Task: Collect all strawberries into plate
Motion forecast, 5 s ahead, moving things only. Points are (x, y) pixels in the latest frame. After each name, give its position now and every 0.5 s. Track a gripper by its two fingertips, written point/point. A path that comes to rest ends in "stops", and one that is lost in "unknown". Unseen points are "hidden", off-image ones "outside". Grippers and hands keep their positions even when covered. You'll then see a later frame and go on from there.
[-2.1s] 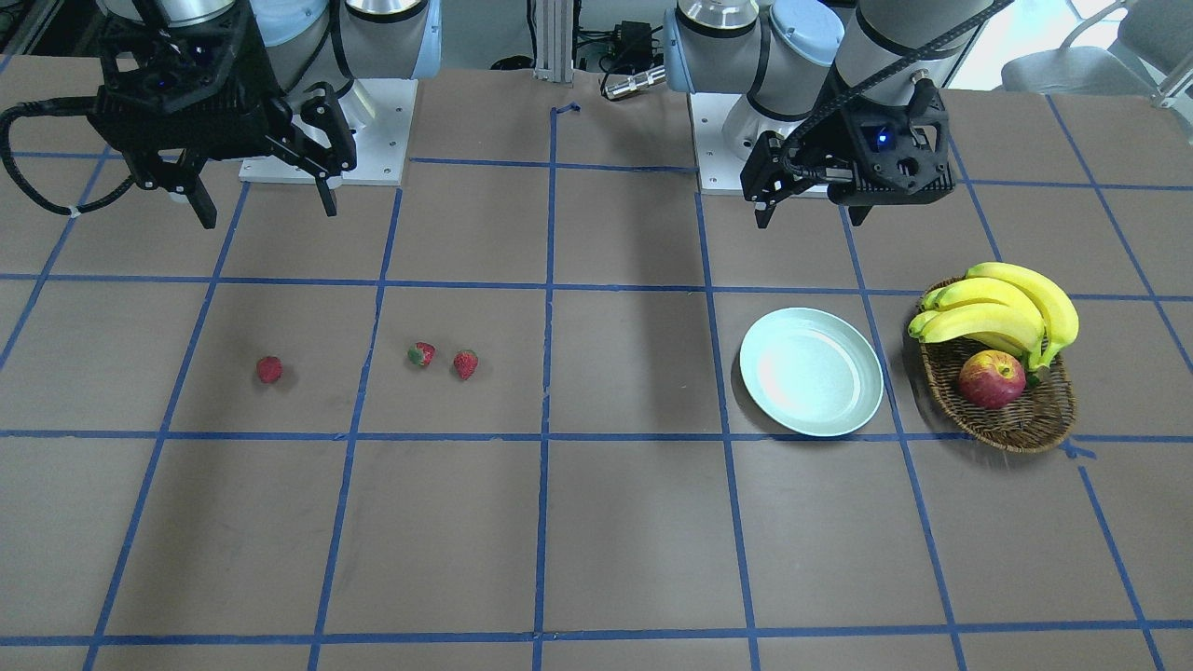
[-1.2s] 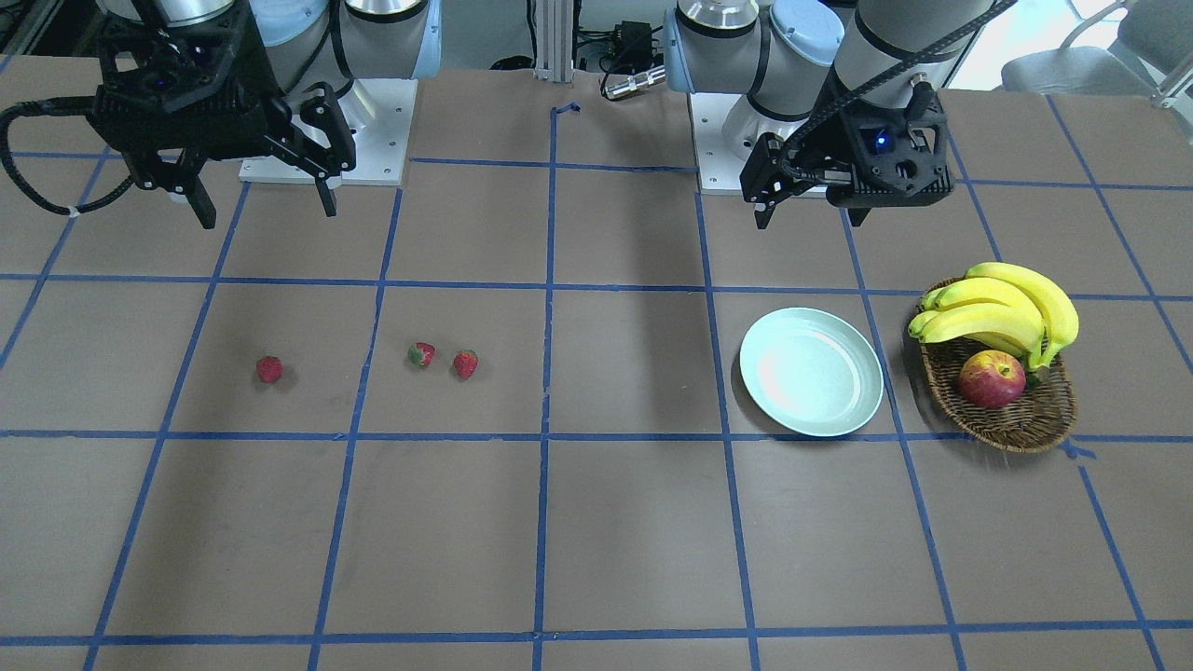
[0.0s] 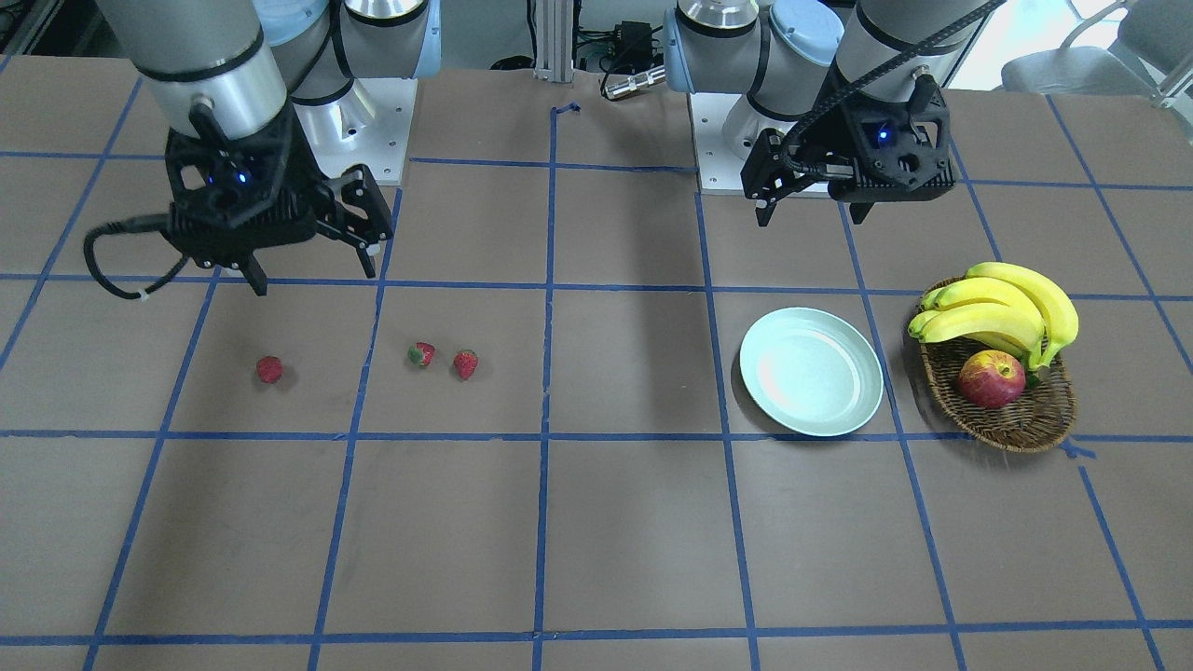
red strawberry: (464, 363) hidden hidden hidden hidden (596, 341) (596, 344) stops
robot's right gripper: (366, 269)/(266, 284) (450, 358)/(373, 362) (500, 378)/(438, 378) (496, 366)/(460, 366) (496, 367)/(472, 367) (595, 341)/(572, 341) (617, 349)/(589, 347) (558, 339)/(492, 330) (456, 346)/(391, 340) (448, 347)/(393, 343) (434, 362)/(412, 359)

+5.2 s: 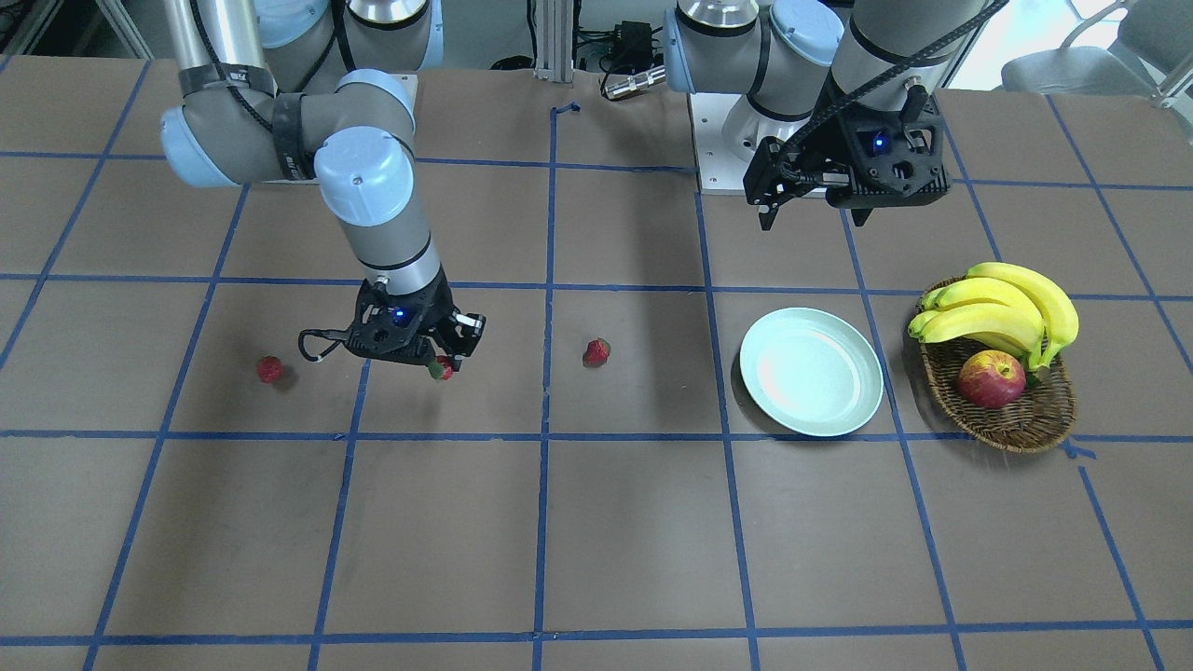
red strawberry: (442, 367) (554, 362) (626, 359) (625, 360) (624, 362) (624, 362) (624, 362) (624, 362) (624, 362) (624, 362) hidden
red strawberry: (268, 369) (268, 369) (268, 369) (268, 369) (268, 369) (268, 369) (270, 369) (289, 371) (404, 370) (519, 369) (571, 380)
robot's right gripper: (466, 363)/(444, 360) (600, 346)/(577, 343) (641, 357)/(618, 353) (649, 362)/(598, 352) (479, 382)/(407, 371) (331, 369)/(265, 368) (311, 365)/(255, 365) (297, 366)/(273, 367) (375, 369)/(352, 368) (549, 357)/(526, 355) (595, 396)/(572, 391)

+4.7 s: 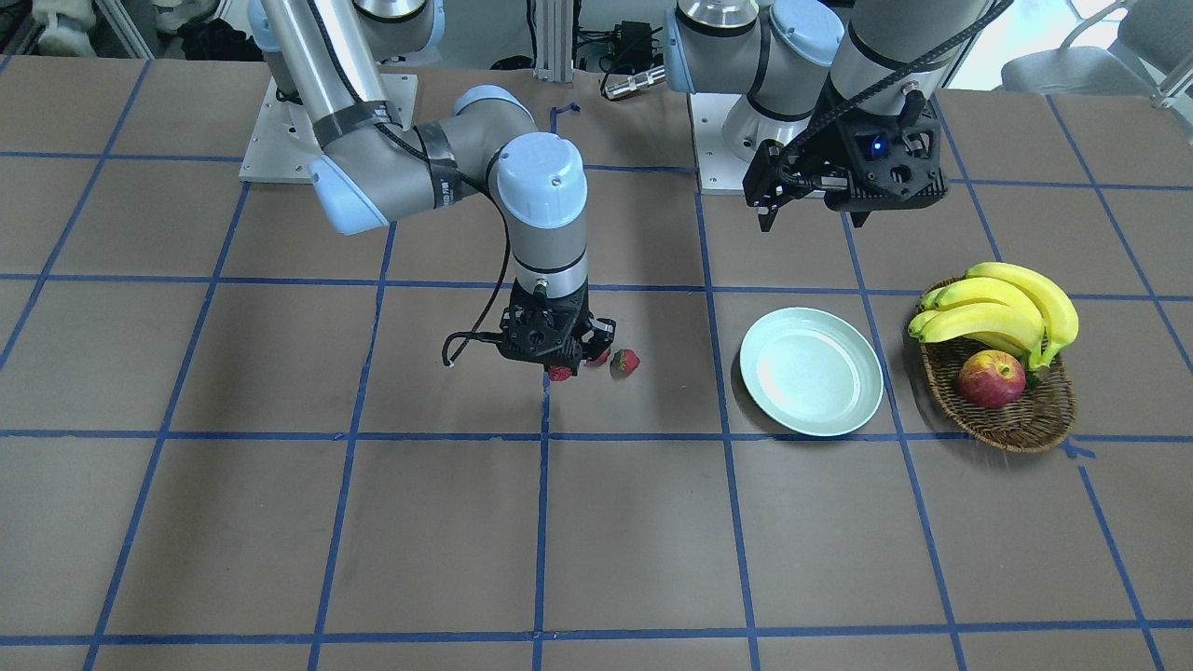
red strawberry: (559, 369) (578, 386) (594, 402) (593, 414) (593, 414) (593, 414) (593, 414) (593, 414) hidden hidden hidden
robot's left gripper: (849, 225)/(765, 230) (851, 224)/(768, 227) (851, 225)/(768, 228) (851, 227)/(768, 230) (860, 249)/(778, 255) (825, 292)/(750, 296) (734, 378)/(661, 366) (660, 409)/(593, 385) (636, 436)/(574, 411) (621, 436)/(565, 412) (602, 426)/(579, 416)
robot's right gripper: (571, 368)/(549, 365) (601, 402)/(579, 397) (611, 397)/(588, 392) (621, 381)/(568, 368) (594, 359)/(527, 346) (419, 348)/(341, 336) (358, 293)/(259, 287) (363, 218)/(255, 227) (343, 231)/(237, 238) (316, 232)/(207, 233) (312, 215)/(203, 215)

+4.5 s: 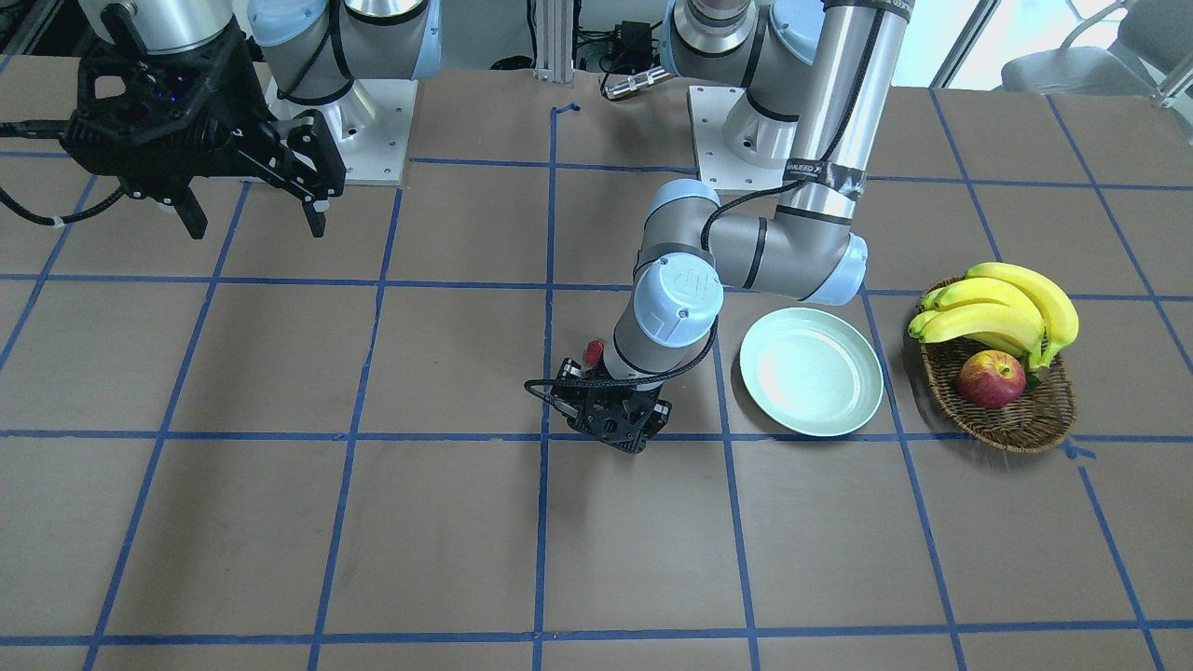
red strawberry: hidden hidden (781, 404) (818, 398) (856, 390) (854, 386) stops
robot's left gripper: (619, 435)/(565, 412) (601, 426)/(580, 416) (681, 432)/(657, 425) (849, 401)/(825, 399) (855, 381)/(833, 380) (873, 388)/(823, 385) (804, 388)/(739, 390) (710, 365)/(657, 392) (665, 342)/(626, 381) (654, 336)/(618, 377) (633, 341)/(608, 372)
robot's right gripper: (316, 231)/(207, 232) (311, 213)/(202, 214) (311, 201)/(202, 201) (312, 192)/(204, 192) (319, 191)/(211, 192) stops

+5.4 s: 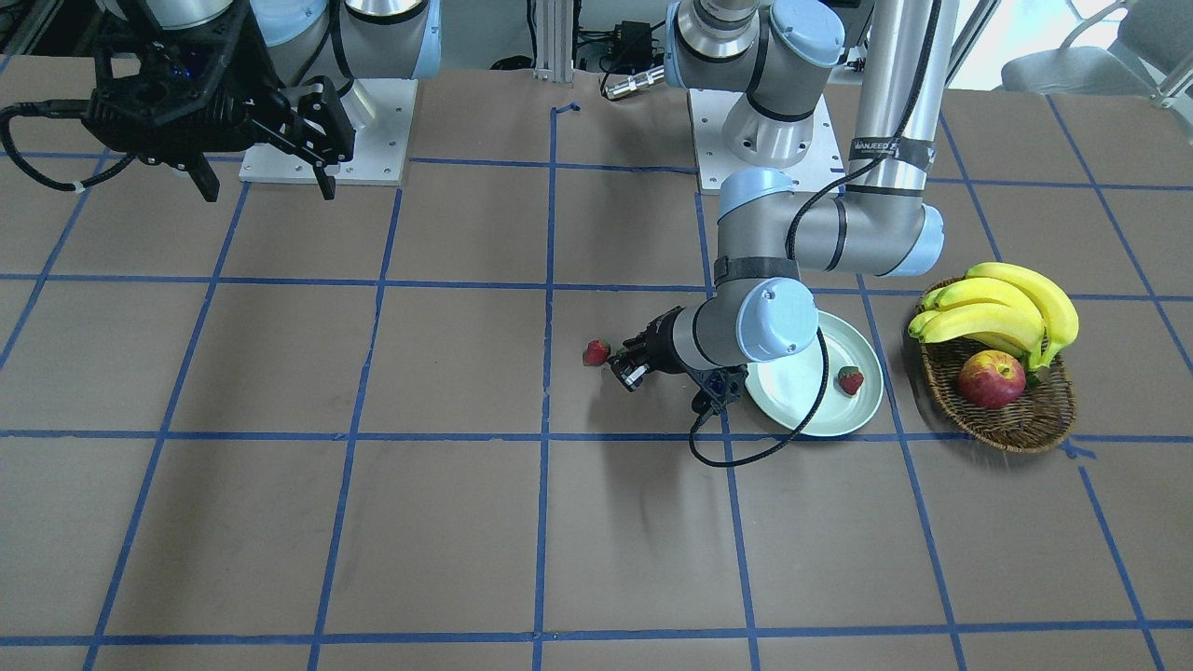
red strawberry: (596, 352) (596, 352) (596, 352) (596, 352) (596, 352) (596, 352) (596, 352) (596, 352) (596, 352) (657, 361) (738, 372)
red strawberry: (624, 362) hidden hidden hidden hidden (803, 416) stops
robot's left gripper: (626, 351)/(613, 365) (692, 373)/(677, 387) (800, 369)/(783, 382) (829, 350)/(811, 362) (844, 341)/(795, 374) (747, 355)/(687, 377) (649, 356)/(587, 362) (631, 348)/(571, 349) (618, 350)/(575, 350) (607, 356)/(585, 356) (669, 380)/(644, 381)

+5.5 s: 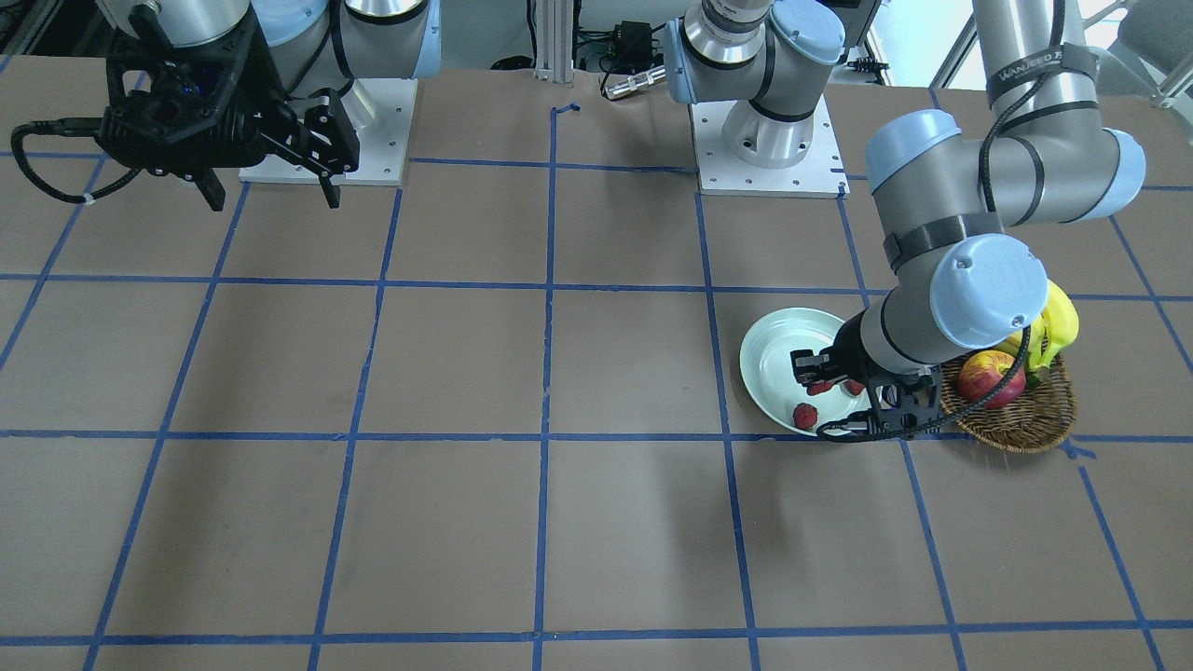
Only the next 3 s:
robot's left gripper: (823, 379)/(798, 381) (825, 357)/(801, 359) (872, 366)/(809, 372) (929, 343)/(849, 350) (884, 282)/(796, 287) (853, 232)/(764, 231) (849, 218)/(760, 215)

